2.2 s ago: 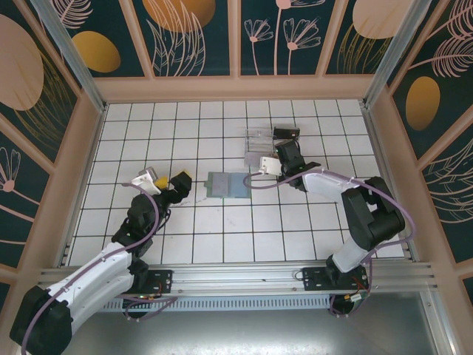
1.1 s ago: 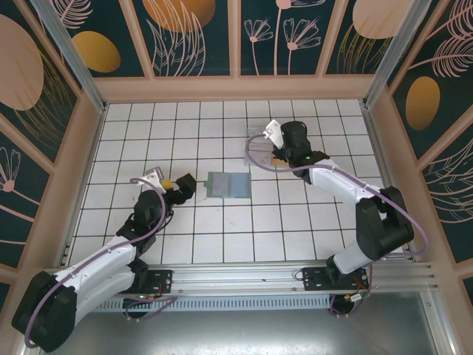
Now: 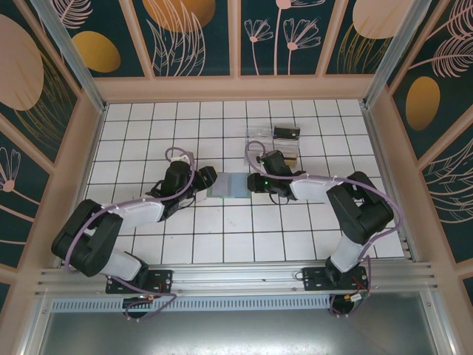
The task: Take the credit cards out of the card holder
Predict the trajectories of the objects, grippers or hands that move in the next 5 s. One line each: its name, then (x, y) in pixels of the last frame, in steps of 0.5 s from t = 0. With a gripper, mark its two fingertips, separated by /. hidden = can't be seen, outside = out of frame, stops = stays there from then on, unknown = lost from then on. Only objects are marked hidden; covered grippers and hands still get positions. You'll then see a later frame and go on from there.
robot's left gripper: (203, 175)/(214, 171) (208, 183)/(217, 179) (210, 186)/(219, 182) (210, 185)/(219, 182) (211, 187)/(220, 183) (209, 183)/(218, 179) (211, 184)/(220, 181) (213, 185)/(222, 182) (215, 184)/(227, 180) (217, 183)/(229, 179) (213, 183)/(231, 178)

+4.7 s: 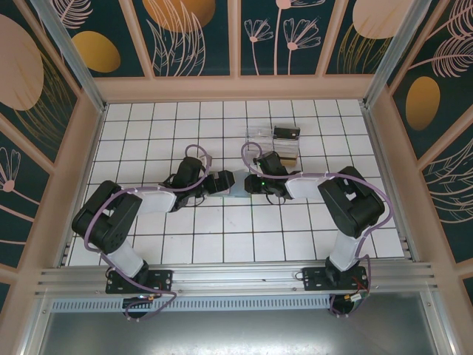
robot's left gripper: (216, 183)/(233, 178) (209, 183)/(228, 178) (211, 180)/(217, 179) (212, 182)/(215, 182) stops
robot's right gripper: (247, 185)/(252, 185) (247, 185)/(252, 185) (238, 170)/(243, 171) (230, 179)/(232, 180) (228, 183)/(231, 184) (229, 182)/(230, 182) (232, 182)/(233, 183) (227, 178)/(229, 179) (227, 181)/(230, 182) (228, 182)/(229, 182) (234, 184)/(234, 184)

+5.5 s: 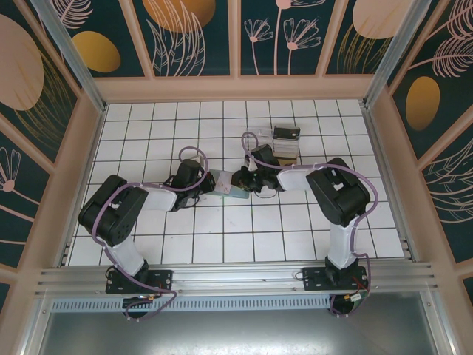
pale pink credit card: (224, 183) (224, 183) (224, 183) (224, 183) (222, 182) (224, 182) (231, 182) (240, 174) (240, 162) hidden hidden
robot's left gripper: (212, 180)/(212, 180) (212, 180)/(212, 180) (212, 180)/(212, 180) (212, 180)/(212, 180) (212, 180)/(212, 180) (212, 180)/(212, 180) (212, 180)/(212, 180) (212, 180)/(212, 180) (207, 181)/(215, 179) (187, 172)/(207, 168) (167, 174)/(187, 166)
robot's right gripper: (231, 183)/(235, 184) (227, 182)/(231, 184) (229, 183)/(233, 185) (229, 183)/(234, 185) (227, 183)/(231, 184) (228, 181)/(228, 181) (238, 183)/(239, 183) (246, 178)/(246, 178) (244, 169)/(245, 169) (251, 153)/(252, 152) (262, 162)/(262, 161)

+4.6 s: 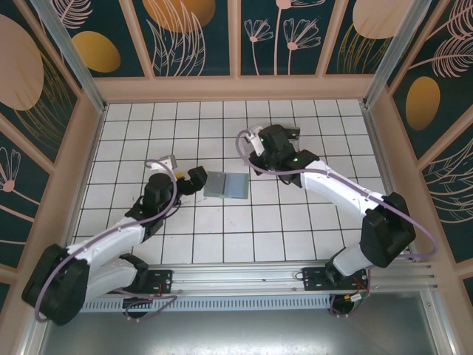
robot's left gripper: (182, 173)/(202, 168) (164, 173)/(183, 165) (153, 176)/(171, 166) (154, 177)/(172, 167) stops
robot's right gripper: (255, 154)/(255, 154) (263, 162)/(263, 161) (263, 159)/(263, 159) (267, 156)/(267, 156) (264, 157)/(264, 156) (261, 151)/(261, 150) (260, 154)/(262, 149) (262, 161)/(265, 155) (257, 165)/(261, 159) stops

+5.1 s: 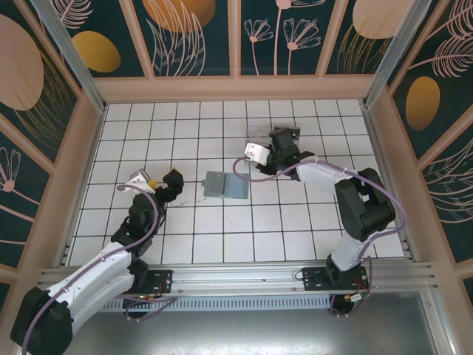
robot's right gripper: (258, 162)/(260, 155) (256, 160)/(258, 153) (256, 162)/(258, 155) (256, 161)/(257, 158) (258, 158)/(258, 158) (260, 157)/(260, 157) (259, 156)/(261, 152) (260, 152)/(260, 151) (261, 151)/(261, 150) (261, 148)/(262, 146) (262, 145)/(265, 140)

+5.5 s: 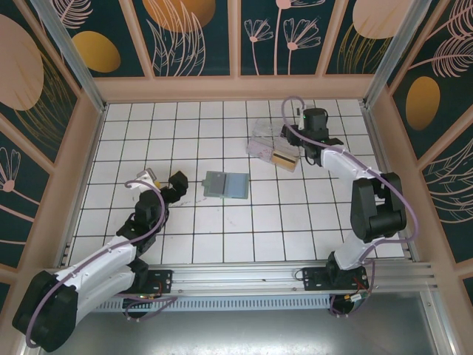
pale pink credit card: (260, 149) (260, 149) (260, 150) (259, 154) (253, 162) stops
clear acrylic card stand: (276, 145) (276, 145) (277, 145) (275, 147) (267, 151) stops
black credit card: (294, 135) (294, 135) (294, 134) (291, 134) (282, 137) stops
robot's left gripper: (159, 182)/(179, 172) (160, 182)/(180, 172) (160, 182)/(180, 172) (161, 183)/(181, 173) (162, 183)/(182, 174) (168, 181)/(189, 173) (194, 184)/(209, 179) (204, 182)/(215, 179) (206, 184)/(216, 181) (208, 186)/(218, 183) (211, 181)/(221, 179)
robot's right gripper: (291, 131)/(299, 131) (297, 147)/(306, 150) (298, 146)/(306, 149) (299, 146)/(303, 147) (287, 148)/(292, 148) (292, 144)/(301, 145) (258, 173)/(264, 173) (244, 186)/(249, 186) stops

